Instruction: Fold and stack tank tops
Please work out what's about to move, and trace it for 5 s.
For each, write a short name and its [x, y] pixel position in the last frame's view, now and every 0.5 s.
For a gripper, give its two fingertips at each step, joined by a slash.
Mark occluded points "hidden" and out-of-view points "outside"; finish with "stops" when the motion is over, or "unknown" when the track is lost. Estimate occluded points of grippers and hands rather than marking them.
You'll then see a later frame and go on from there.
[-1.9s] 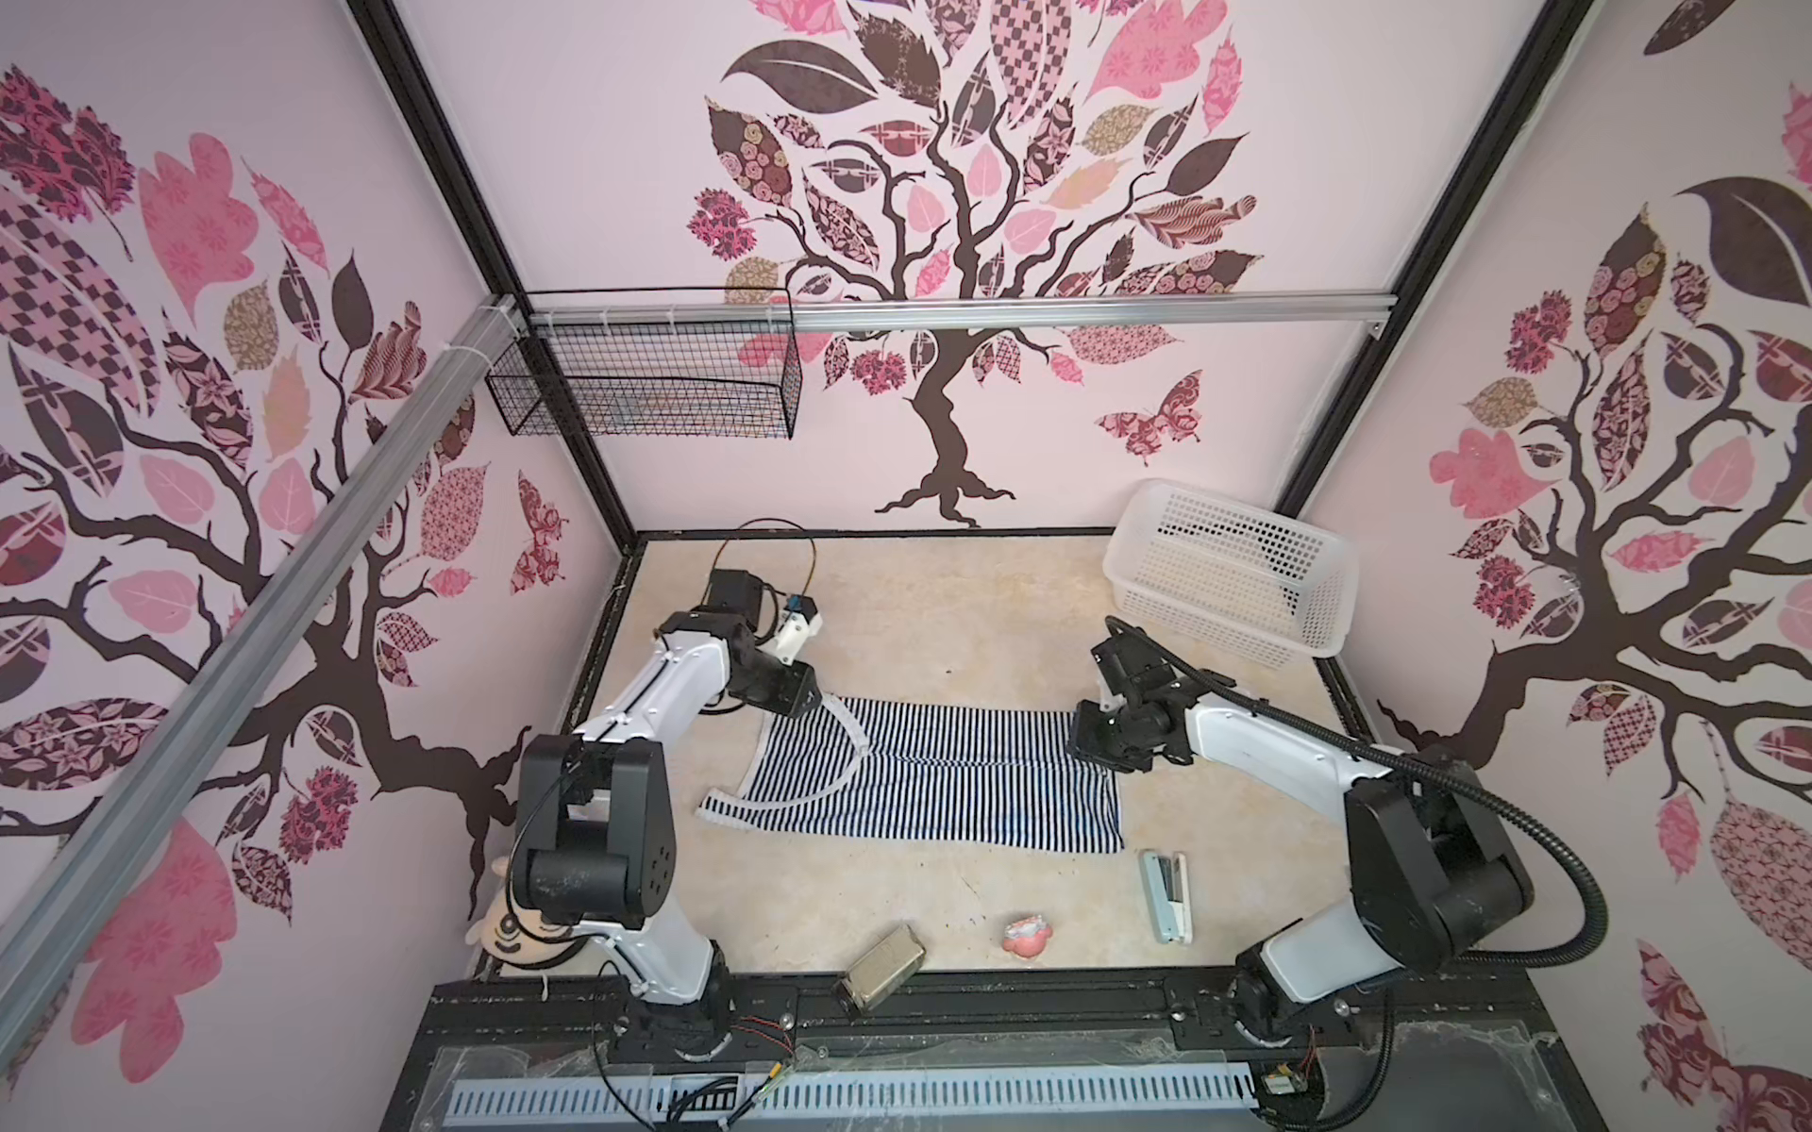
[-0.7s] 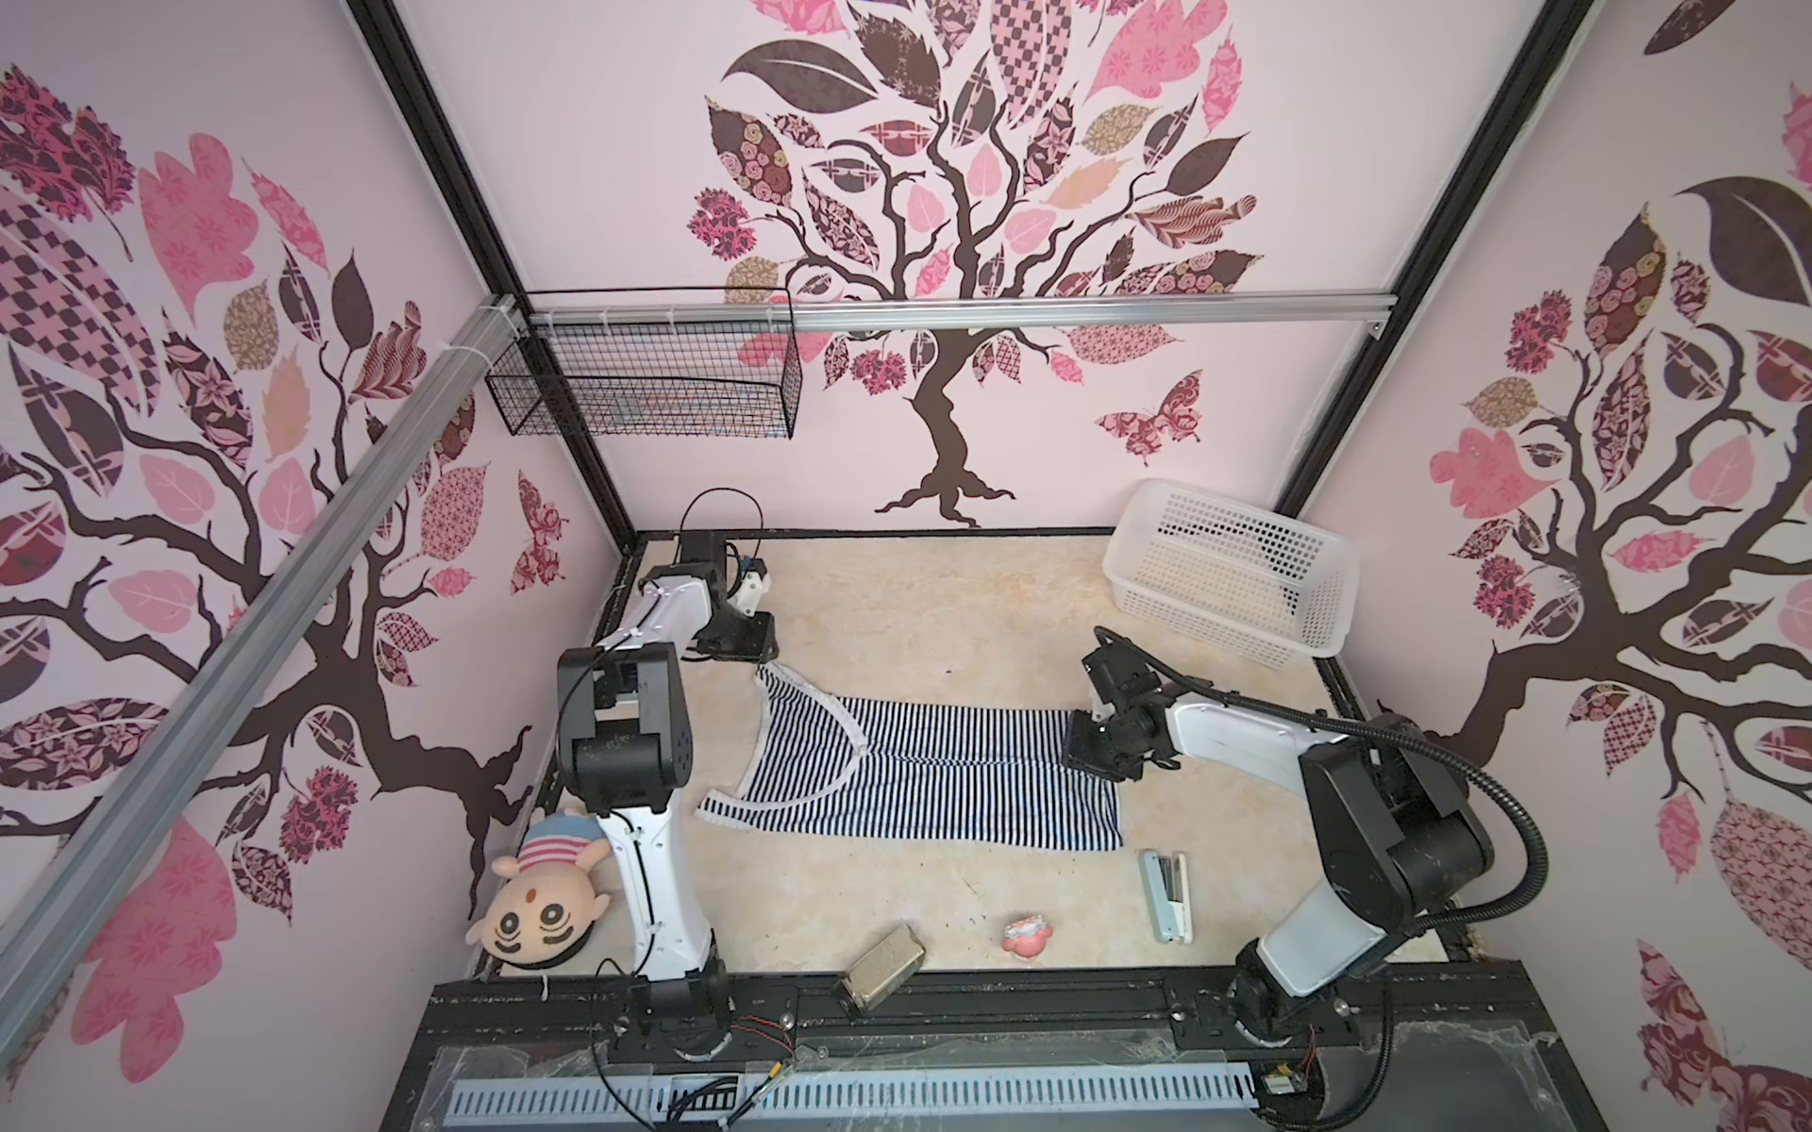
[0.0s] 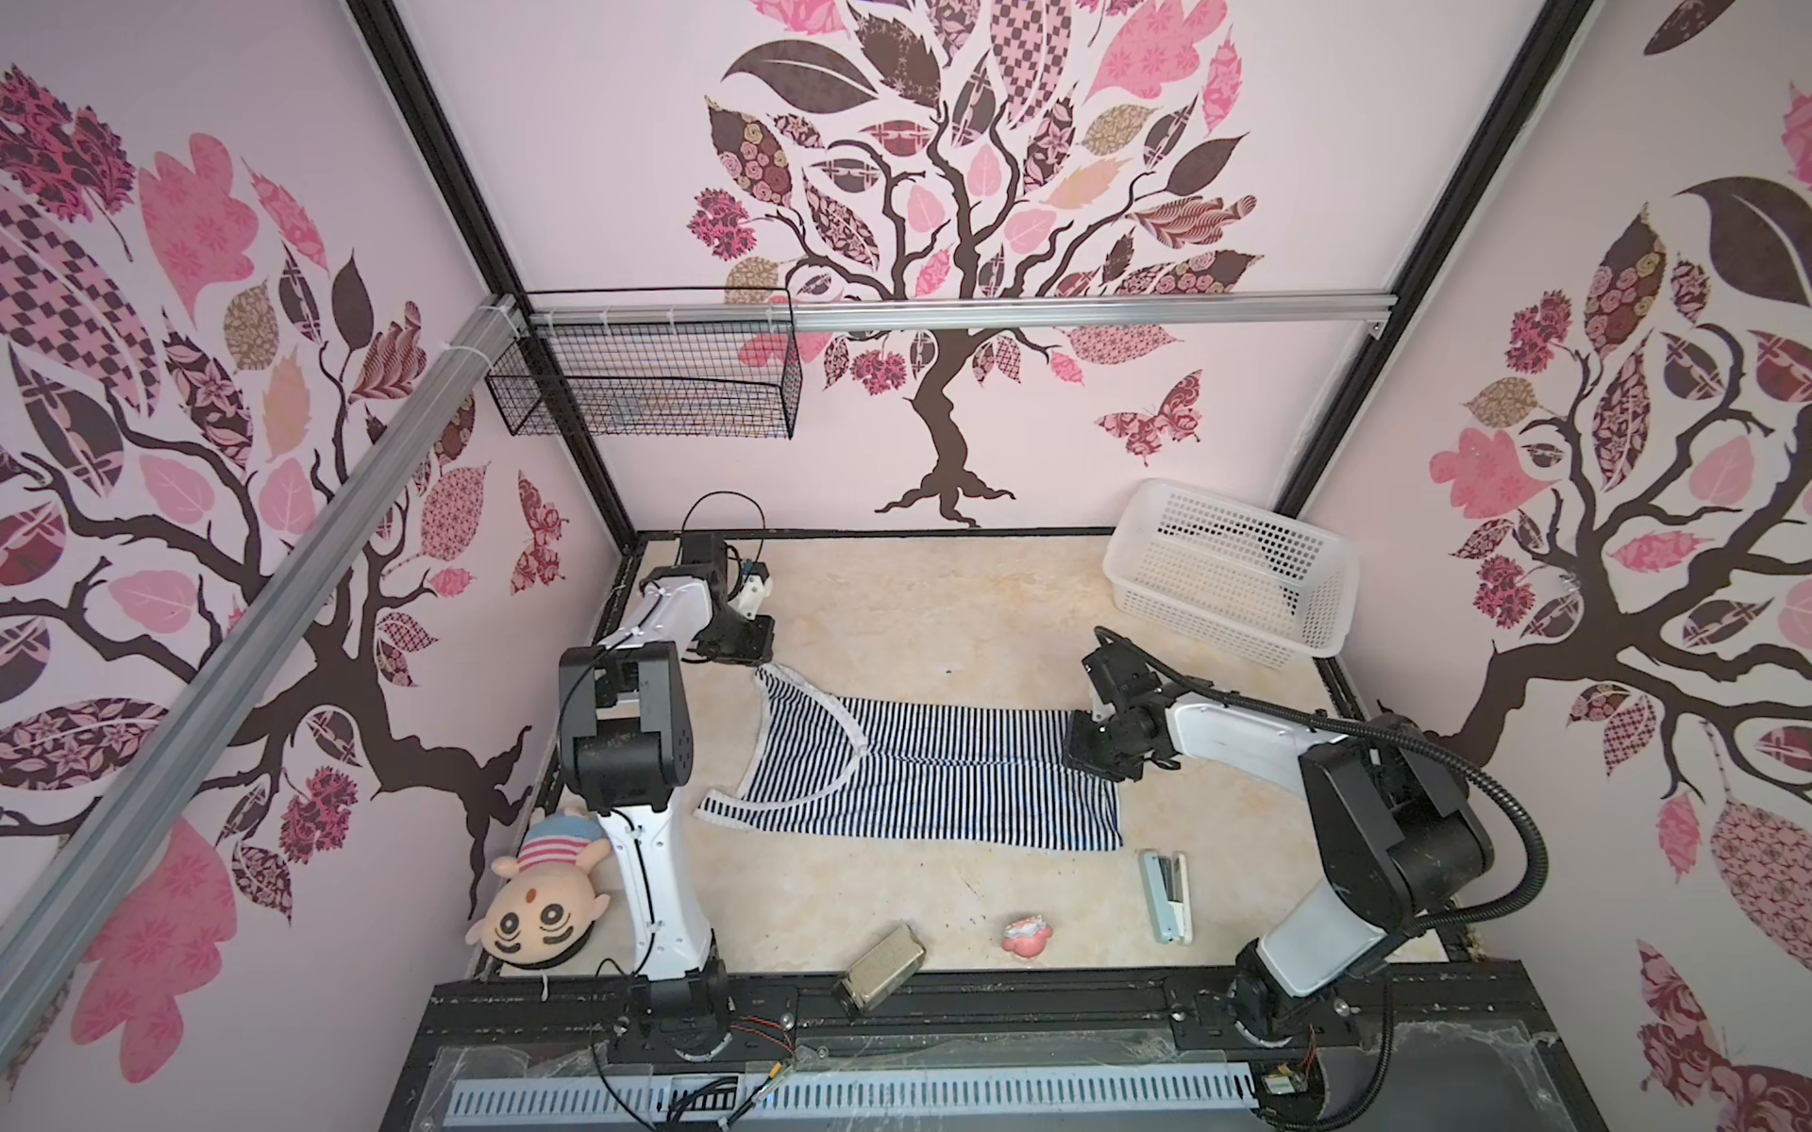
robot's left gripper: [756, 655]/[768, 656] [755, 660]/[761, 661] [748, 673]/[757, 674] [732, 680]/[741, 681] [727, 669]/[751, 671] [732, 666]/[753, 668] [734, 674]/[749, 676] [742, 676]/[744, 677] [736, 680]/[739, 680] [731, 687]/[734, 687] [716, 682]/[719, 683]

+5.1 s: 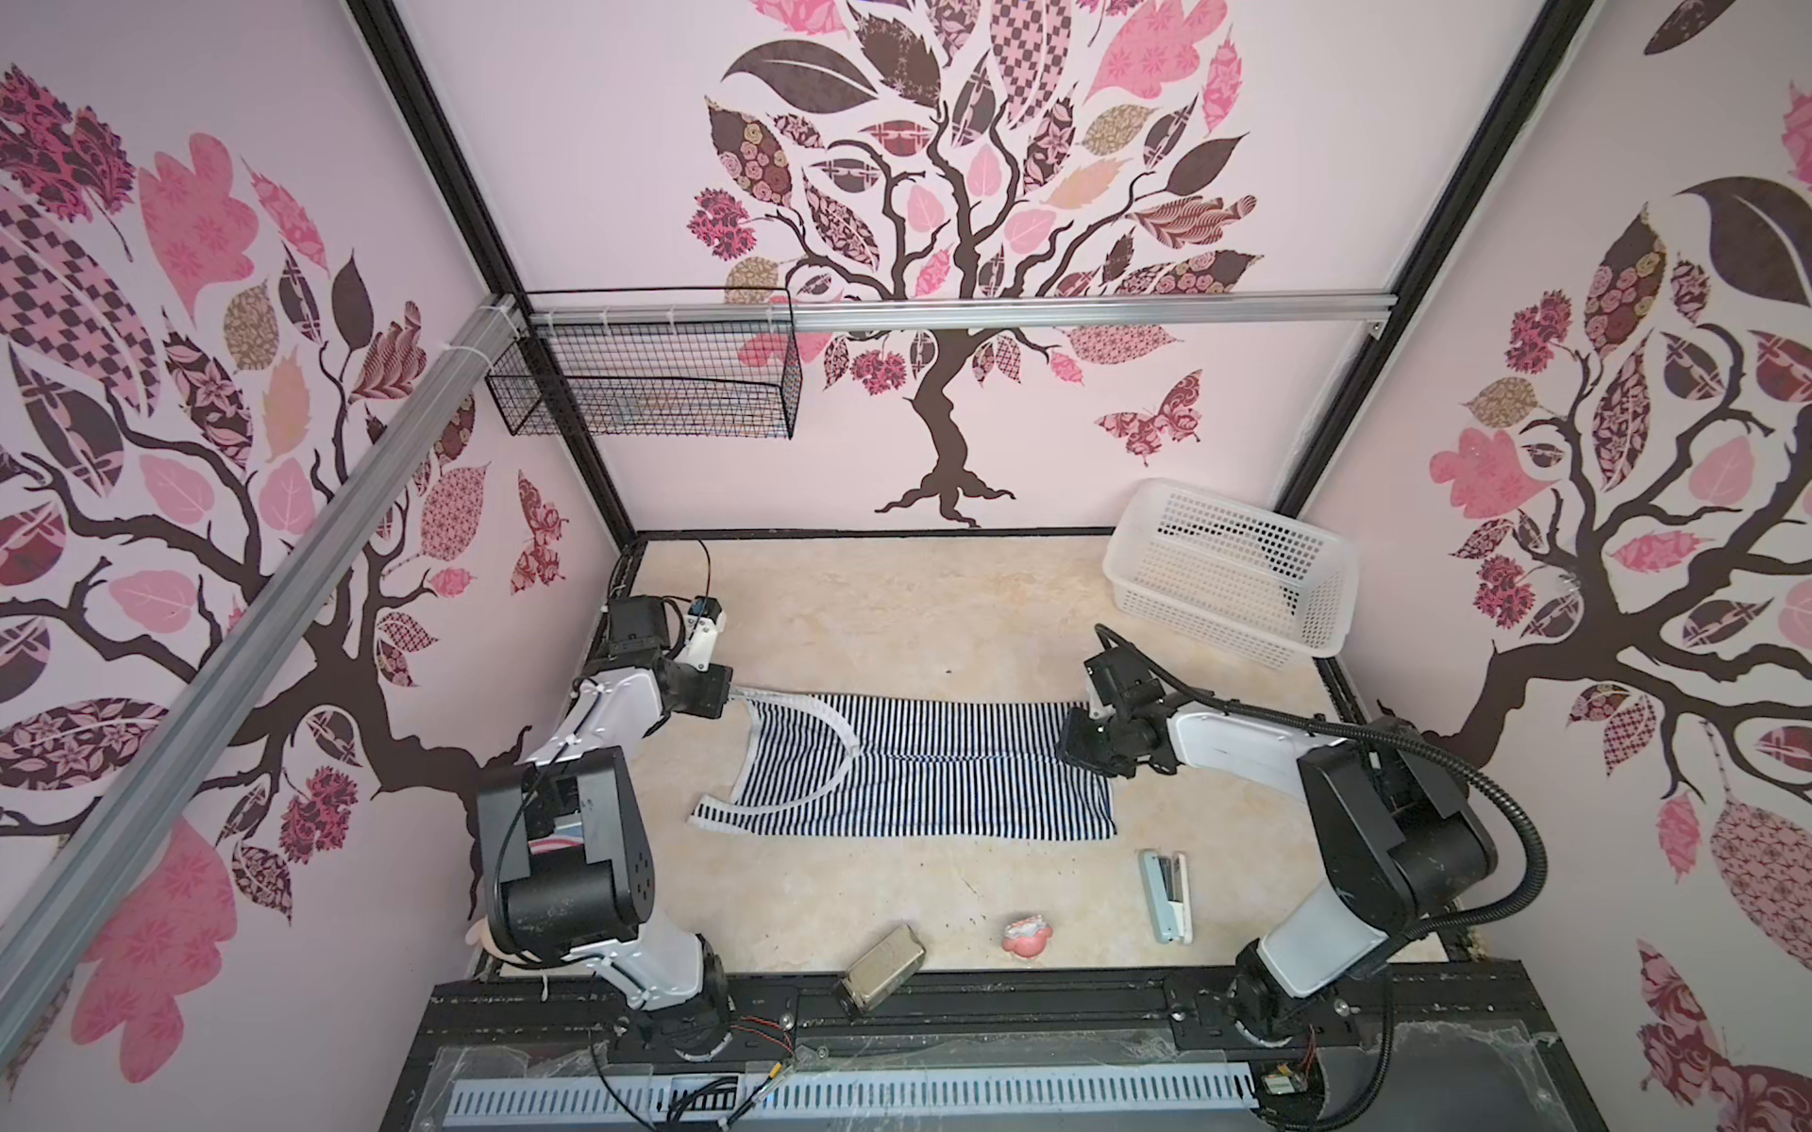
navy and white striped tank top: [920, 767] [920, 770] [921, 771] [924, 775] [926, 779] [929, 781] [932, 784] [926, 758] [929, 727] stops
robot's left gripper: [717, 686]/[719, 686] [717, 711]/[720, 712] [712, 722]/[714, 723] [697, 728]/[714, 732] [702, 685]/[730, 691] [807, 696]/[829, 706] [807, 706]/[828, 717] [812, 667]/[833, 678] [833, 623]/[853, 636] [820, 614]/[843, 627] [807, 704]/[829, 717]
robot's right gripper: [1056, 756]/[1074, 763] [1056, 756]/[1074, 763] [1056, 756]/[1074, 763] [1055, 754]/[1075, 761] [1059, 764]/[1085, 774] [1058, 777]/[1084, 786] [1052, 756]/[1078, 765] [1054, 761]/[1082, 770] [1064, 759]/[1094, 768] [1041, 725]/[1070, 733] [1032, 722]/[1061, 729]

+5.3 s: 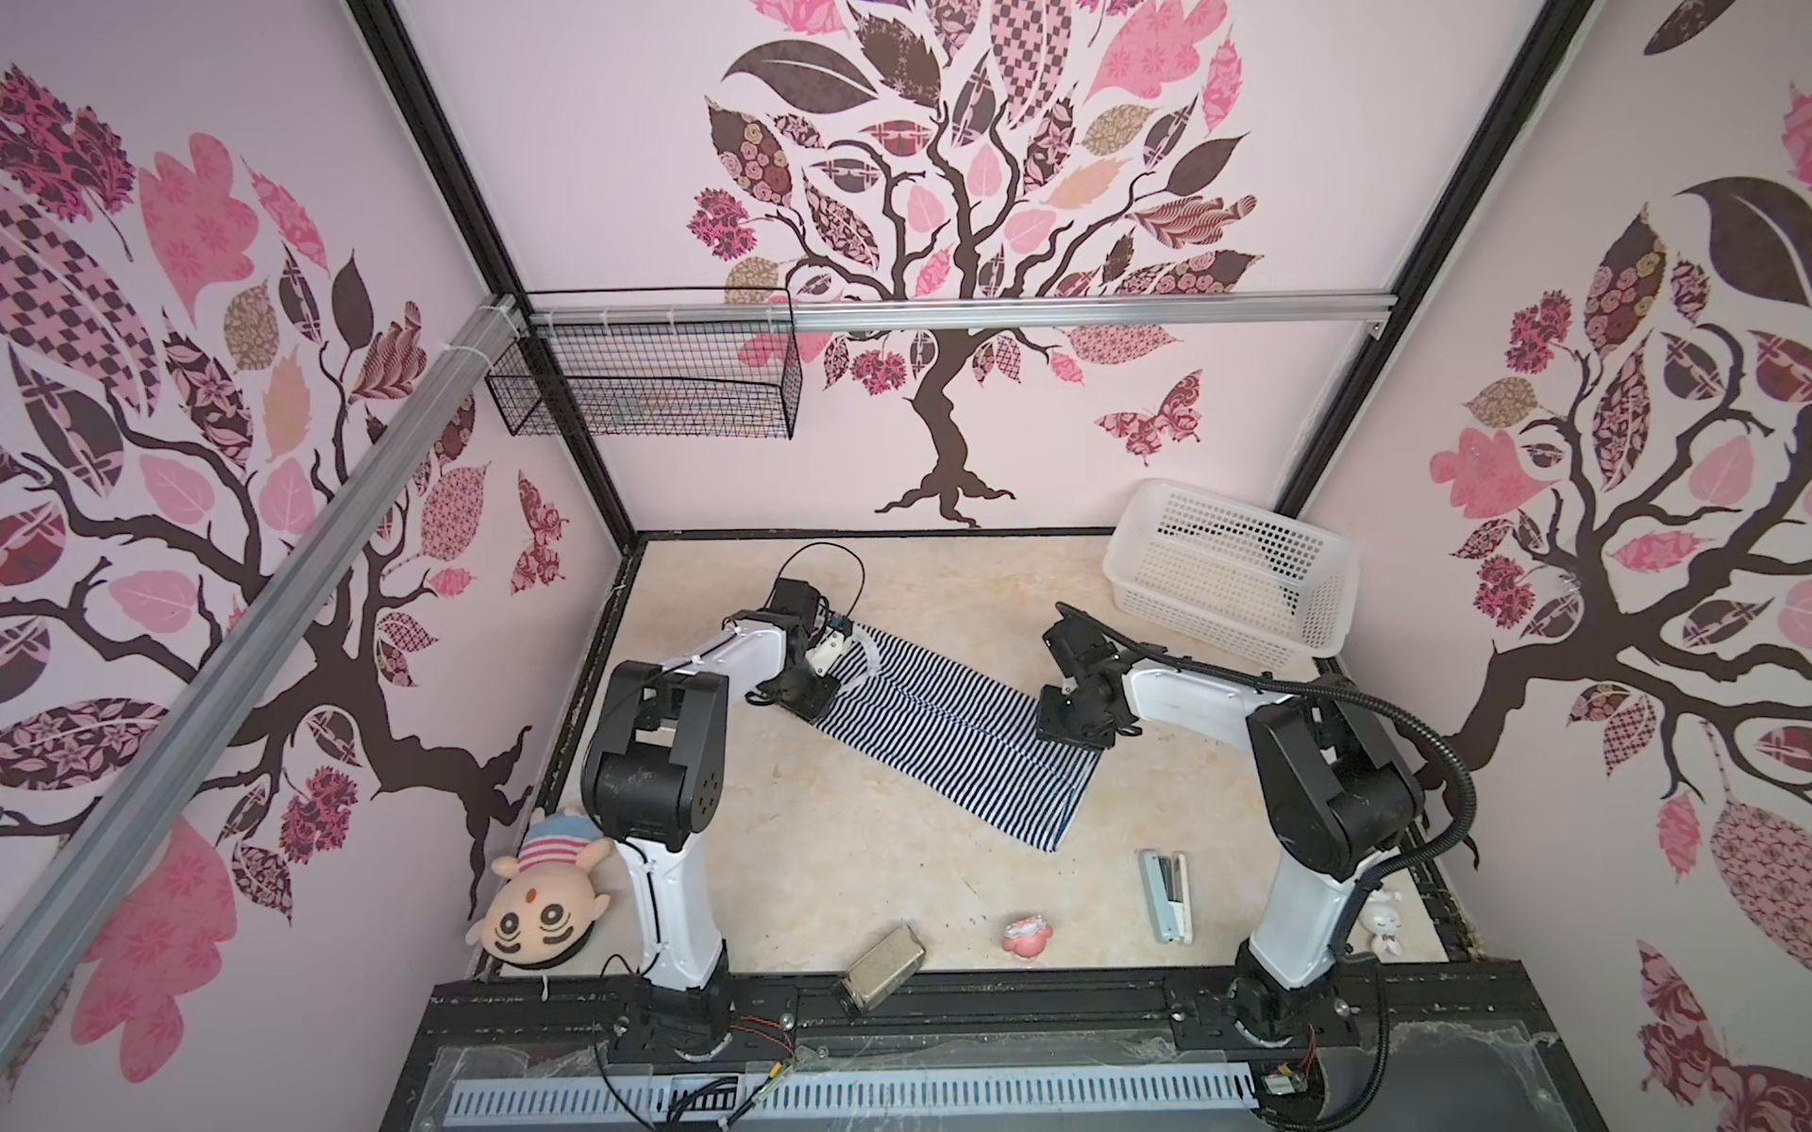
robot's left gripper: [803, 700]/[824, 712] [813, 646]/[833, 658] [839, 610]/[858, 622] [797, 620]/[821, 632] [764, 771]/[791, 793] [762, 803]/[790, 836] [757, 818]/[785, 855] [780, 830]/[801, 872] [818, 836]/[831, 883] [827, 840]/[835, 869] [831, 842]/[835, 853]
robot's right gripper: [1038, 732]/[1067, 739] [1026, 759]/[1056, 766] [950, 810]/[982, 813] [925, 803]/[959, 802] [965, 830]/[1005, 831] [961, 843]/[997, 852] [973, 846]/[1017, 867] [967, 851]/[1000, 871] [956, 849]/[985, 868] [951, 848]/[976, 865] [964, 860]/[970, 864]

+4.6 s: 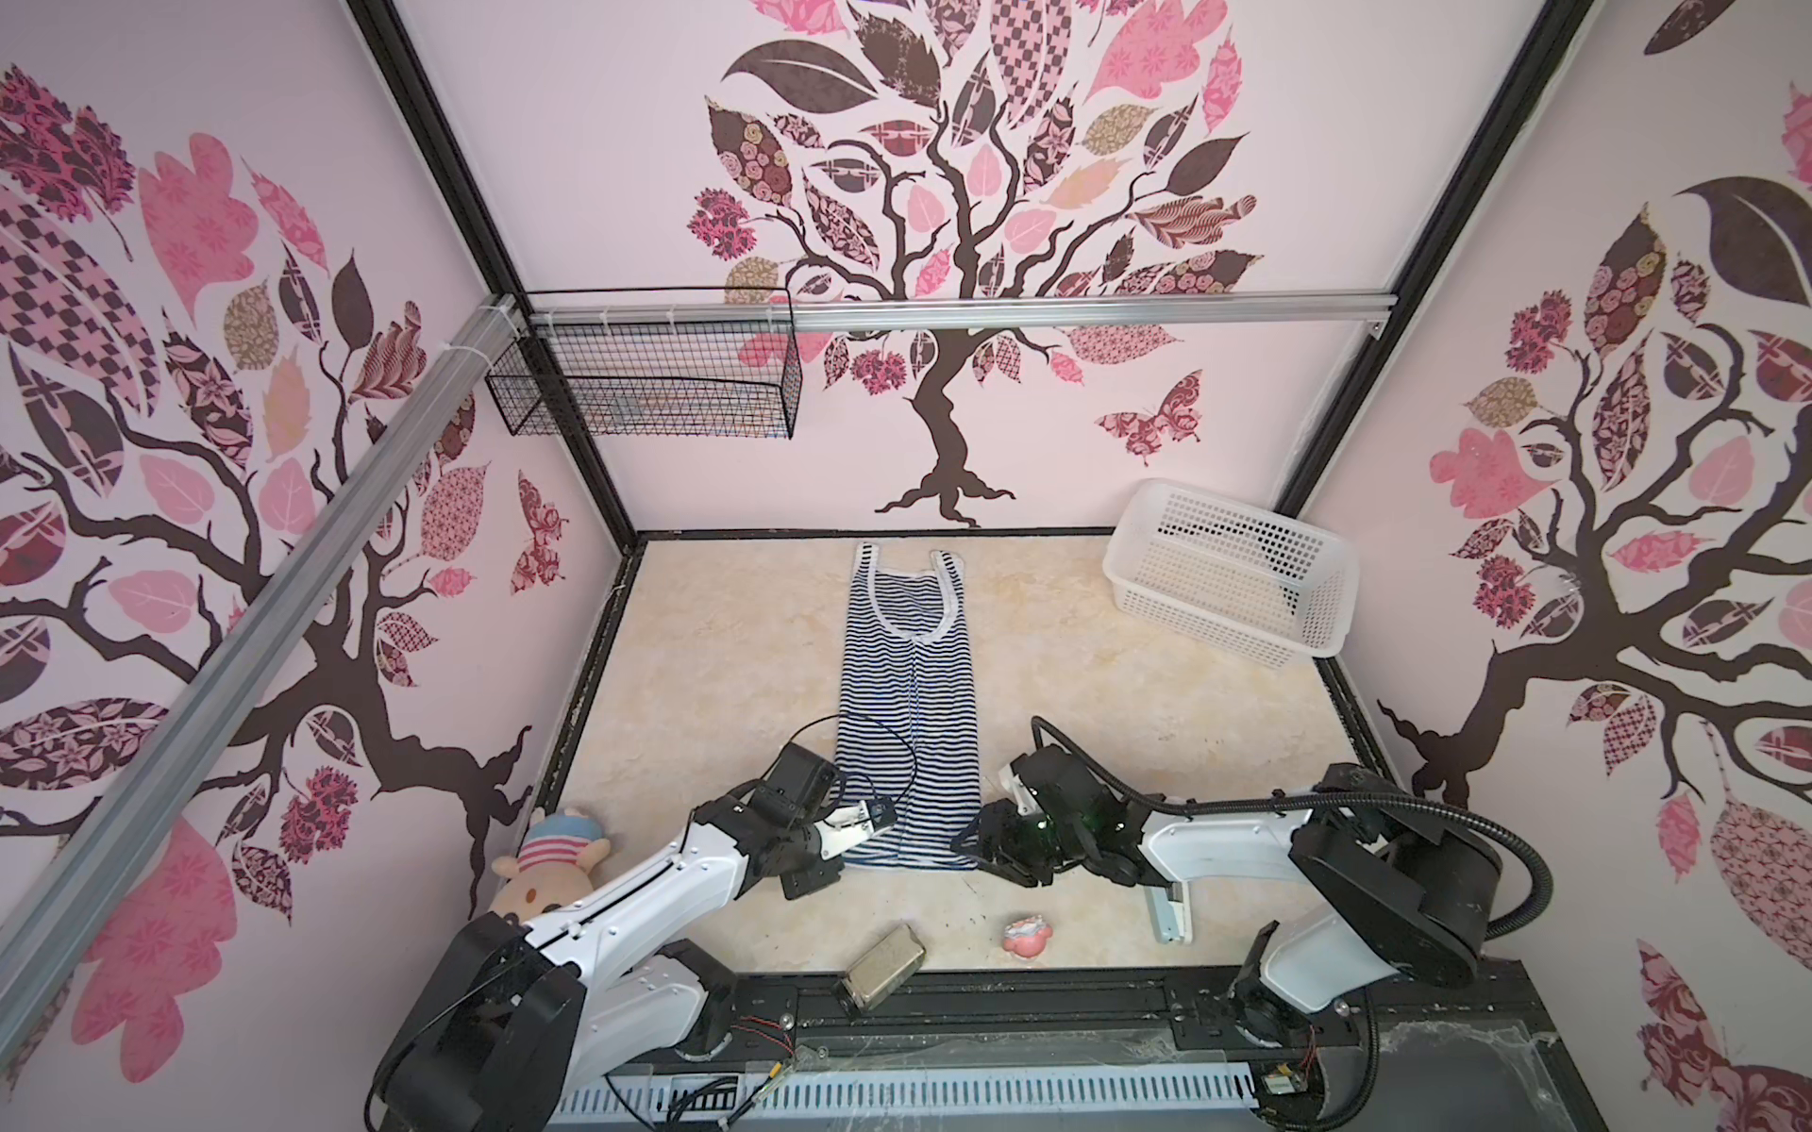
robot's left gripper: [828, 840]/[835, 865] [832, 844]/[834, 852] [832, 843]/[833, 849] [826, 862]/[827, 869] [839, 822]/[841, 829] [853, 751]/[855, 756] [851, 688]/[854, 693] [845, 674]/[849, 679] [835, 663]/[852, 682] [810, 660]/[837, 682] [825, 741]/[850, 762]
robot's right gripper: [952, 849]/[976, 865] [967, 863]/[968, 864] [952, 865]/[953, 866] [965, 853]/[966, 854] [985, 813]/[985, 813] [981, 741]/[982, 742] [980, 696]/[981, 697] [970, 668]/[971, 668] [960, 668]/[971, 681] [971, 664]/[992, 683] [983, 748]/[1012, 762]

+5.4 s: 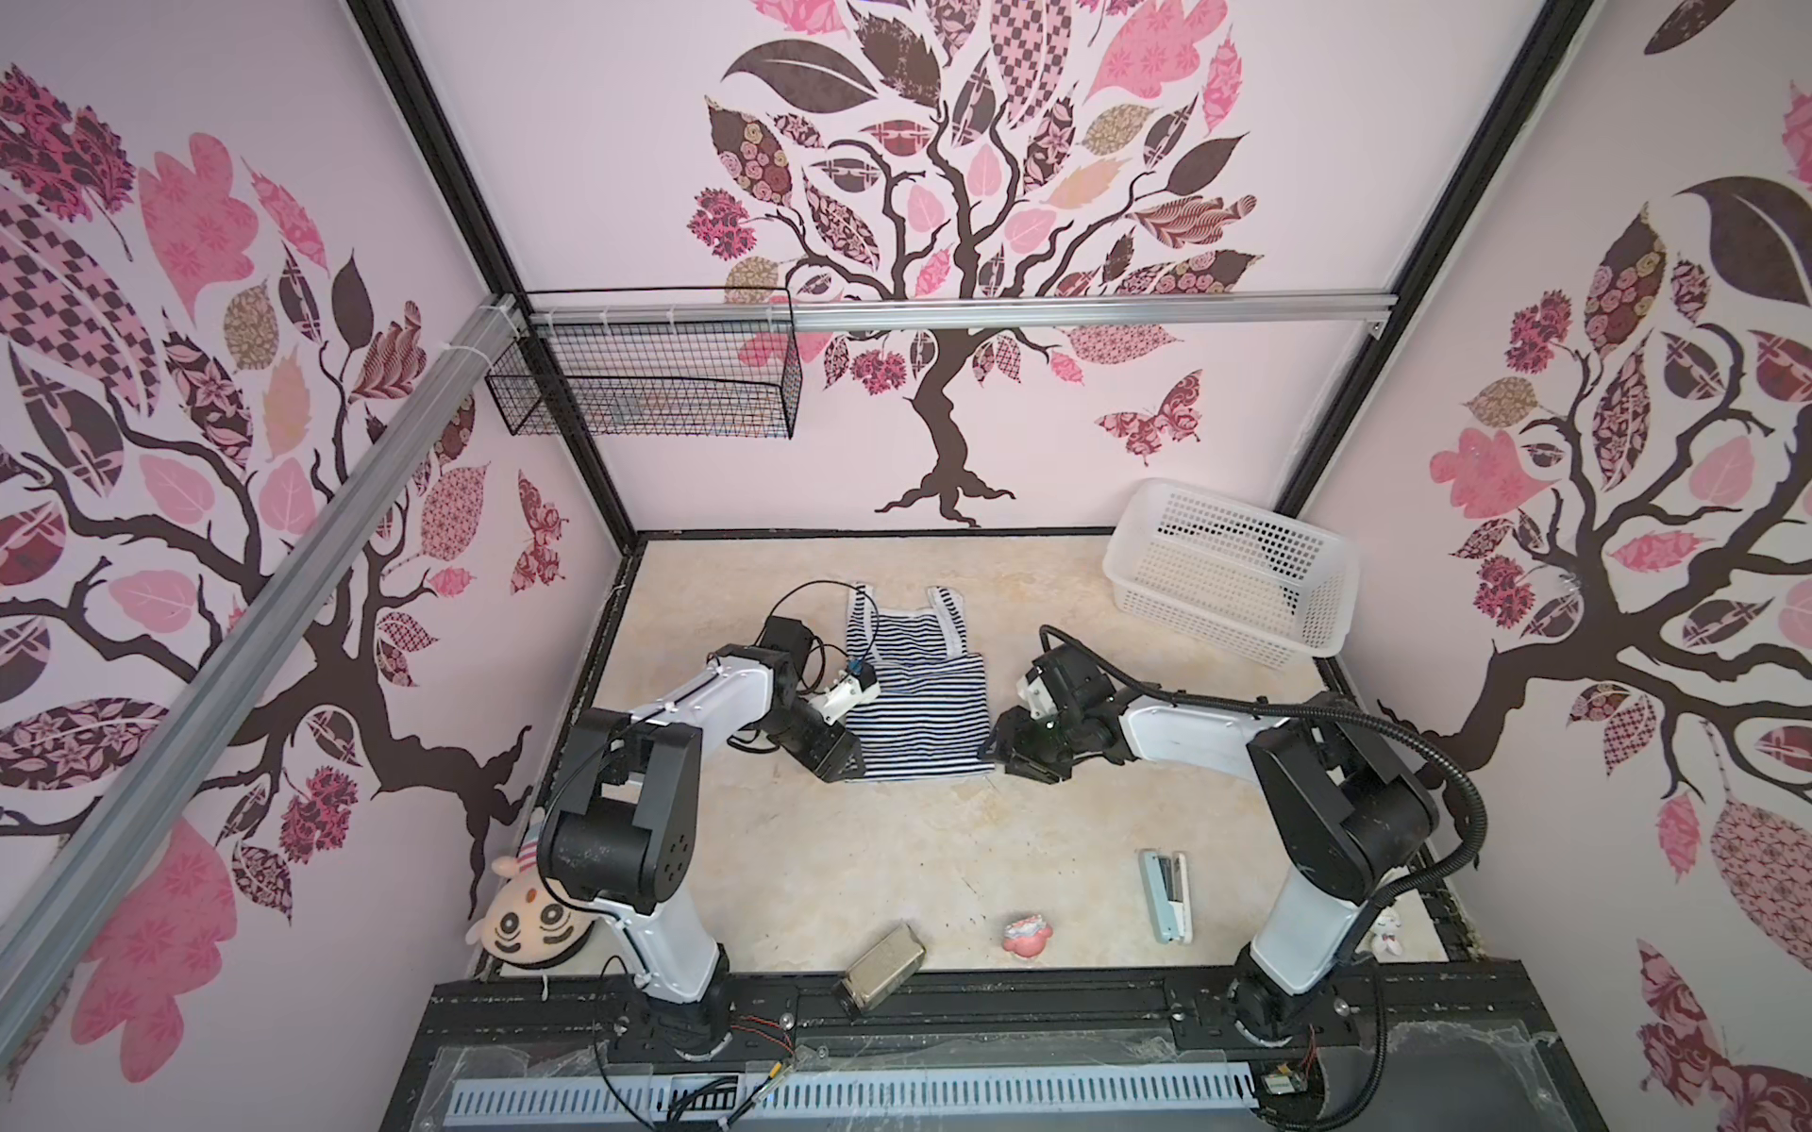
navy and white striped tank top: [917, 696] [917, 706] [917, 727] [917, 733] [917, 735] [917, 737] [918, 746] [921, 765] [921, 784] stops
robot's left gripper: [838, 756]/[862, 774] [854, 781]/[857, 783] [844, 826]/[850, 833] [841, 828]/[854, 846] [845, 812]/[864, 836] [854, 822]/[863, 833] [856, 830]/[858, 832] [848, 840]/[850, 842] [849, 818]/[850, 821] [849, 786]/[851, 788] [850, 773]/[851, 775]
robot's right gripper: [978, 756]/[1004, 769] [982, 762]/[985, 764] [990, 791]/[1002, 798] [989, 801]/[1011, 813] [979, 815]/[1001, 828] [980, 817]/[992, 824] [987, 818]/[989, 819] [993, 823]/[995, 824] [996, 795]/[997, 796] [973, 764]/[975, 765] [969, 729]/[970, 730]

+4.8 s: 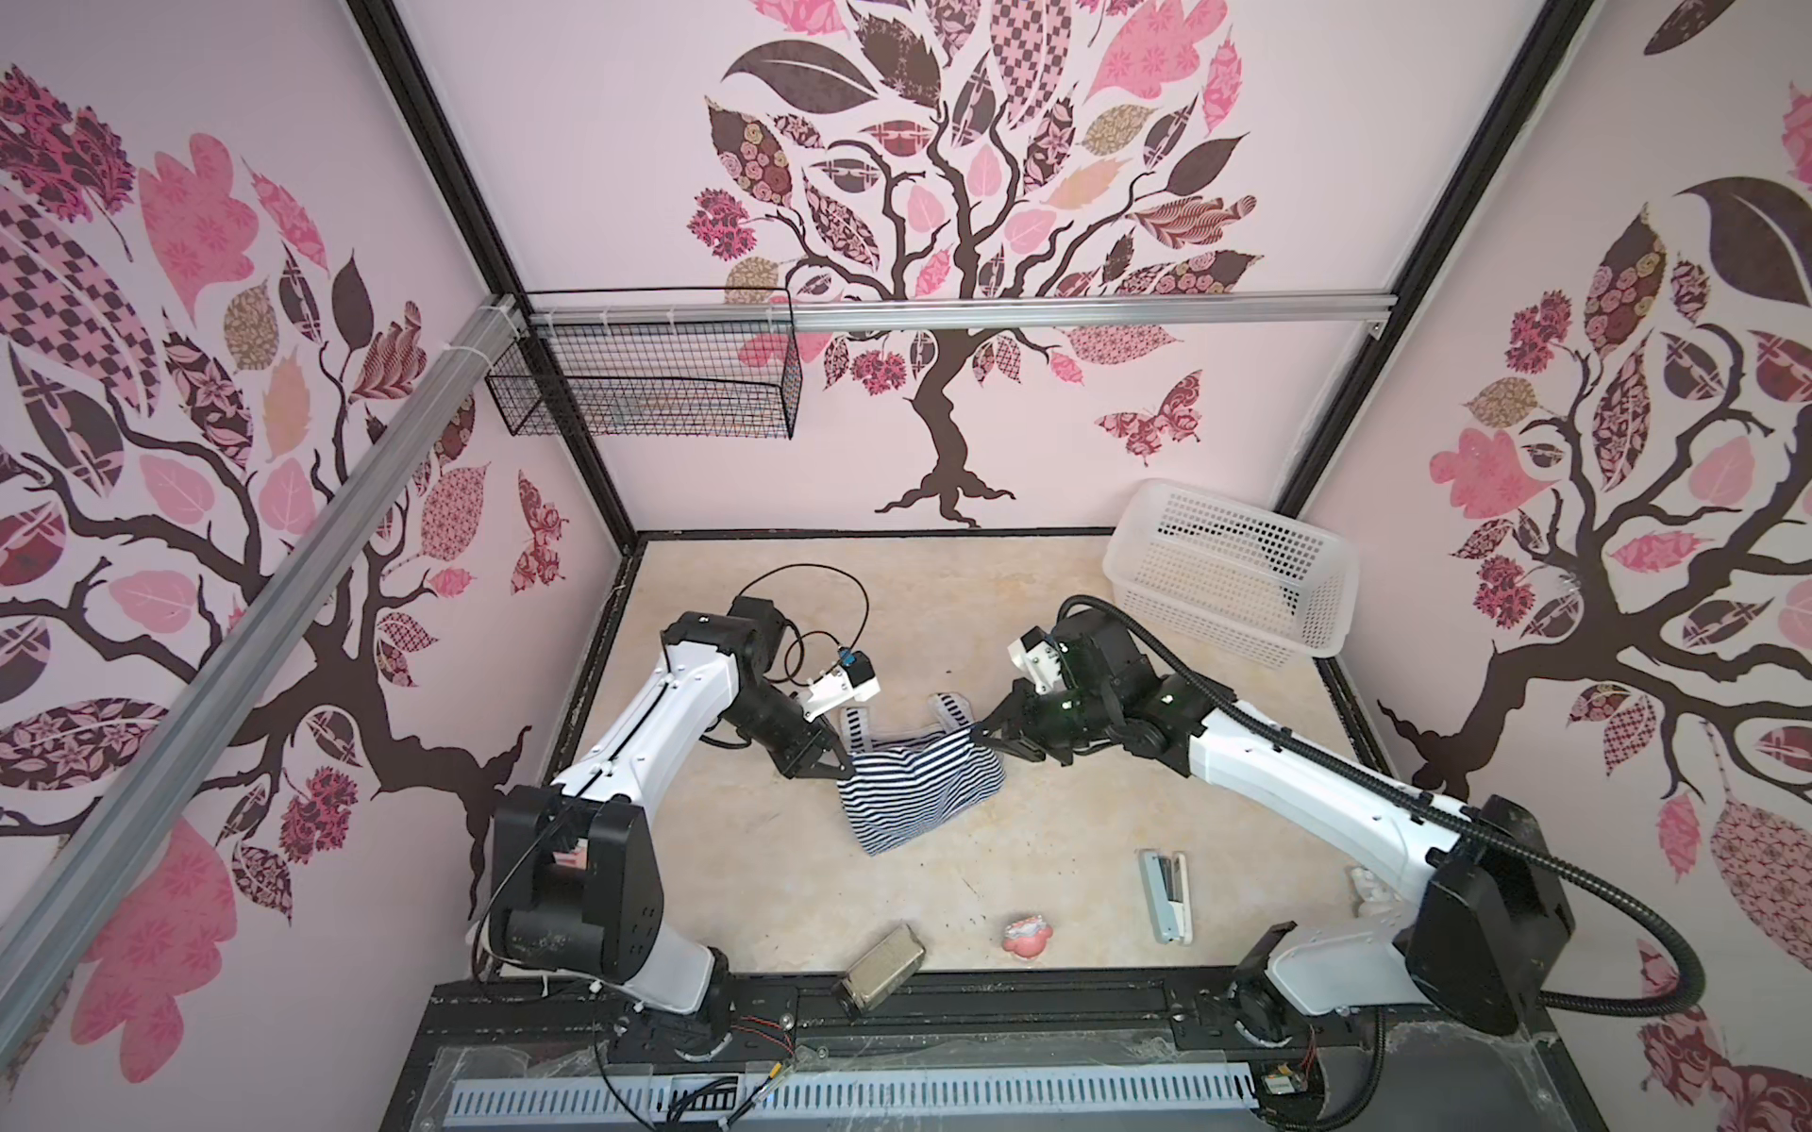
navy and white striped tank top: [917, 781] [917, 778] [932, 784] [942, 797] [941, 802] [942, 811] [939, 810] [936, 800] [935, 783] stops
robot's left gripper: [848, 774]/[849, 776] [854, 767]/[854, 768] [875, 782]/[876, 784] [882, 804]/[883, 806] [870, 839]/[871, 841] [868, 869]/[869, 871] [873, 884]/[873, 886] [868, 799]/[869, 801] [863, 740]/[864, 740] [869, 719]/[870, 719] [829, 690]/[852, 698]
robot's right gripper: [971, 738]/[973, 739] [973, 731]/[975, 732] [1010, 780]/[1012, 782] [1022, 829]/[1023, 830] [1011, 820]/[1013, 821] [1024, 837]/[1025, 838] [1026, 852]/[1028, 854] [1012, 782]/[1014, 784] [1001, 734]/[1002, 735] [988, 708]/[997, 720] [987, 678]/[1007, 694]

